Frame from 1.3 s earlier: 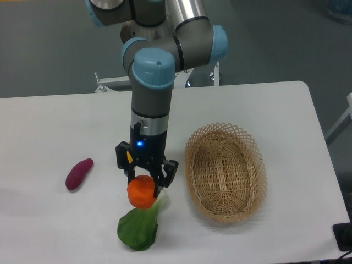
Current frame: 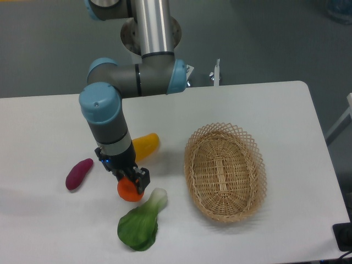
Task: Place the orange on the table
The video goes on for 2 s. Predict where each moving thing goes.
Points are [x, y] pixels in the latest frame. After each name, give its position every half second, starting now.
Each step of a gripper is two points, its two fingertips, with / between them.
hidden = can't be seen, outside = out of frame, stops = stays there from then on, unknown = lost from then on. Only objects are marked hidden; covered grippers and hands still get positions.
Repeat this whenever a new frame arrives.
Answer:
black two-finger gripper: [121, 183]/[139, 193] [118, 179]/[134, 189] [115, 177]/[134, 191] [113, 175]/[135, 193] [122, 178]/[150, 194]

